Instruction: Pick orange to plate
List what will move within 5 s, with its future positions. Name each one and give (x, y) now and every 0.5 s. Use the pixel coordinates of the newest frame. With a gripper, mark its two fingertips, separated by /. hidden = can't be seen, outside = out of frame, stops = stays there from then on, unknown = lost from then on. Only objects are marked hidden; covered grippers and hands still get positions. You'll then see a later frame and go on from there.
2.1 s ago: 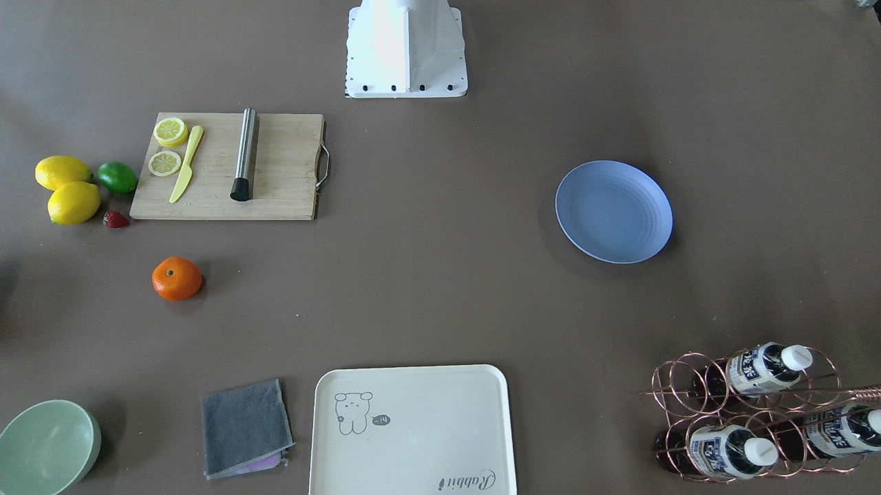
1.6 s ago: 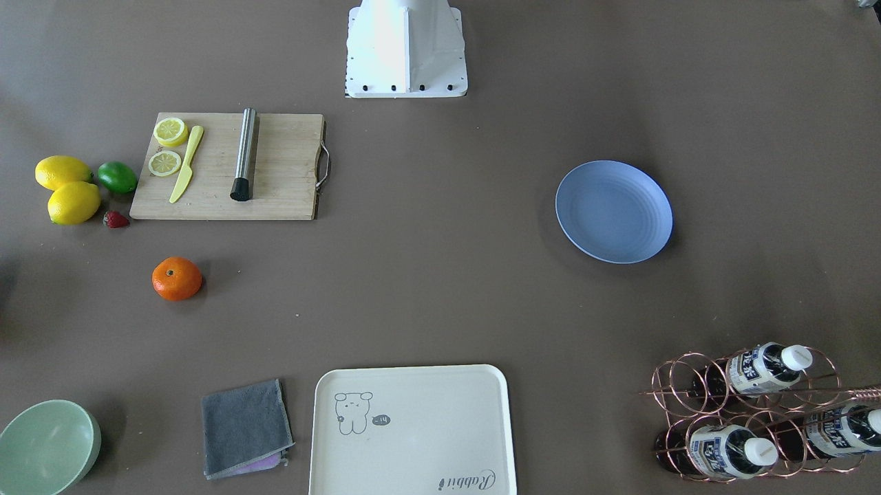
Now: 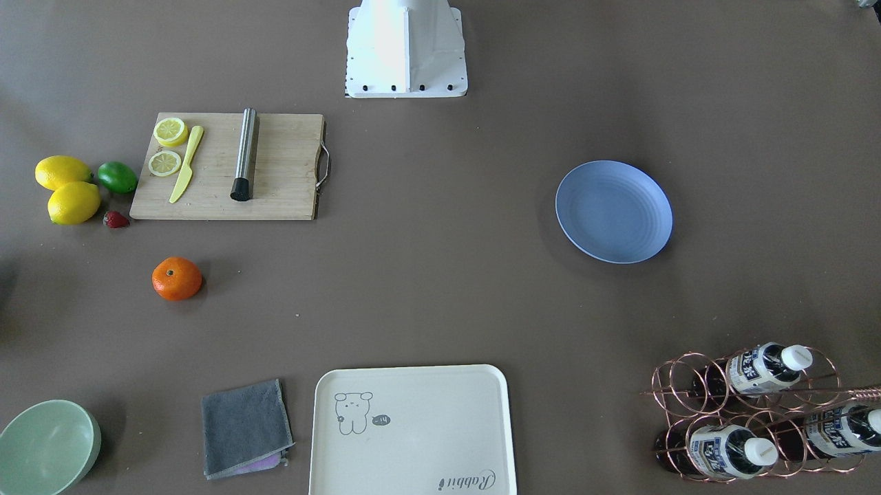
blue plate: (614, 212) (614, 212) (614, 212) (614, 212) (614, 212) (614, 212) (603, 214) (568, 222) (533, 230) (498, 240) (463, 250)
robot's left gripper: outside outside outside (820, 202)/(775, 190) (711, 211)/(674, 205) (684, 217)/(651, 212) (666, 224)/(651, 222) (652, 223)/(649, 223) (581, 239)/(579, 238) (493, 262)/(491, 261) (487, 262)/(471, 260)
robot's right gripper: outside outside outside (12, 215)/outside (97, 230)/(35, 235) (103, 232)/(42, 238) stops

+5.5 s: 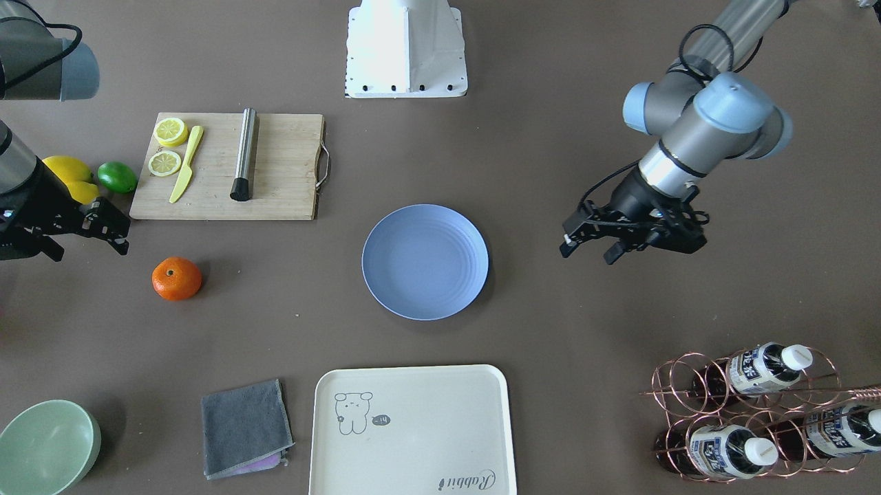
orange: (176, 279) (176, 279) (176, 279) (176, 279) (176, 279) (176, 279) (198, 276) (266, 265) (333, 254) (384, 248) (427, 245)
robot's left gripper: (601, 265)/(559, 257) (837, 241)/(785, 229) outside outside outside outside outside outside outside outside outside
robot's right gripper: (123, 250)/(62, 256) (141, 265)/(80, 271) (151, 276)/(92, 282) (183, 283)/(127, 288) (198, 286)/(145, 290) (201, 284)/(150, 287) (209, 283)/(167, 284) (275, 266)/(232, 265) (399, 256)/(358, 249) (449, 249)/(410, 242) (447, 256)/(408, 249)

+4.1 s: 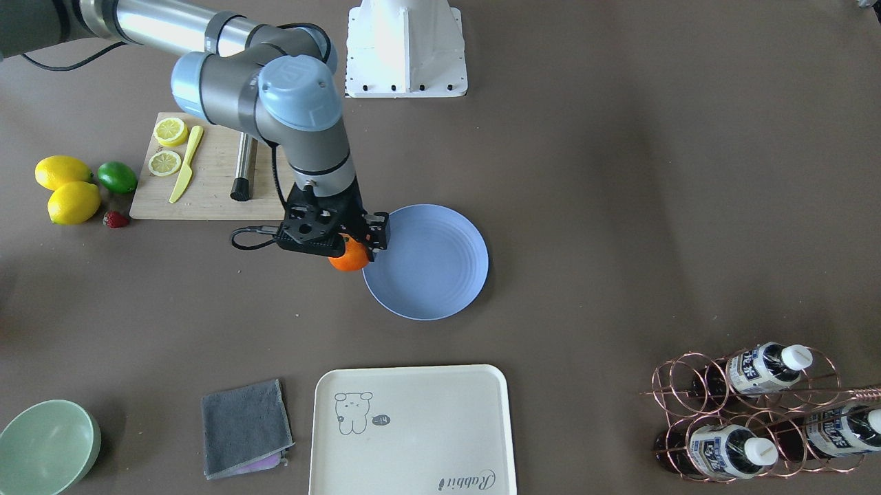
orange: (348, 252) (394, 248) (426, 247) (423, 256) stops
robot's right gripper: (420, 254)/(379, 246) (450, 250)/(411, 243) (445, 258)/(407, 251) (440, 266)/(401, 258) (435, 276)/(383, 267) (307, 285)/(243, 284) (74, 254)/outside outside outside outside outside

